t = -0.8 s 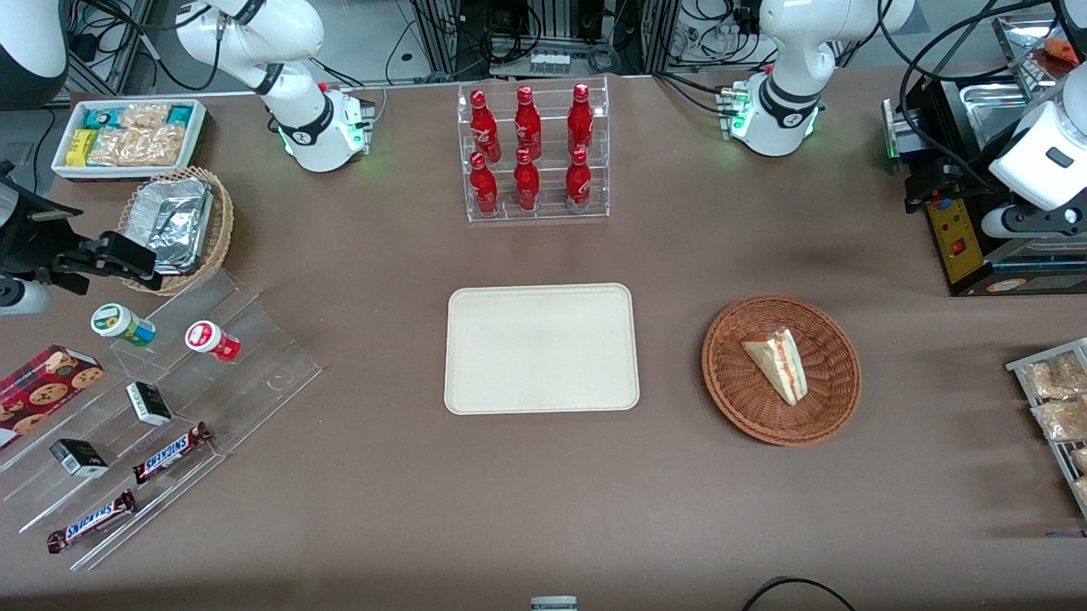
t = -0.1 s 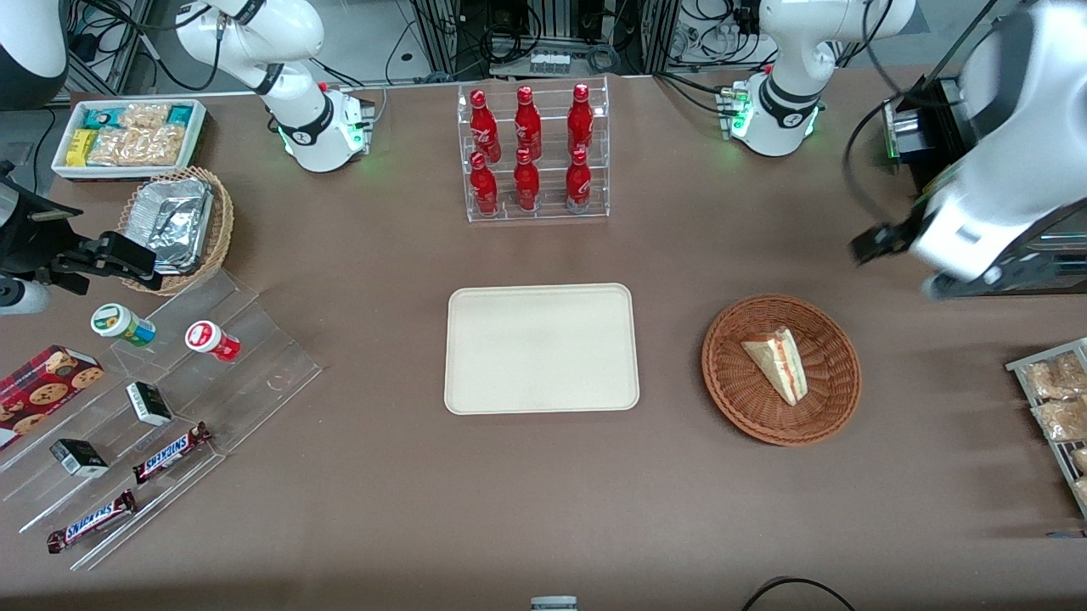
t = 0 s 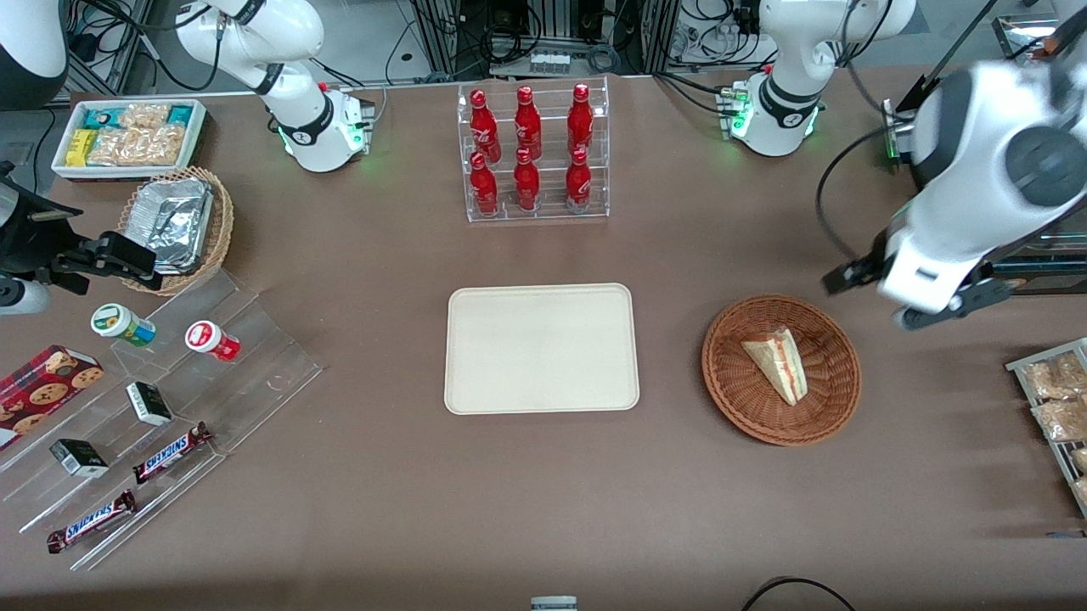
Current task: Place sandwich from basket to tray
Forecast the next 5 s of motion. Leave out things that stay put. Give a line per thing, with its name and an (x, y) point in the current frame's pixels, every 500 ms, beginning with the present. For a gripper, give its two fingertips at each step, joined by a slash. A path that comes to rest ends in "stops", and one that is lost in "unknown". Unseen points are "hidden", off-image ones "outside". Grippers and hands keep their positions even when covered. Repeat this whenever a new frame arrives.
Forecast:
wrapped triangular sandwich: (778, 363) (778, 363) (778, 363) (778, 363) (778, 363) (762, 345) (676, 326) (578, 328) (555, 341) (544, 341) (543, 341)
gripper: (835, 288)/(891, 268) (796, 339)/(829, 305) (777, 349)/(805, 316) (767, 351)/(797, 320) (772, 353)/(785, 339) (765, 332)/(770, 328) (670, 292)/(677, 289) (574, 299)/(580, 298) (554, 314)/(560, 313) (544, 316)/(550, 315) (536, 314)/(573, 305)

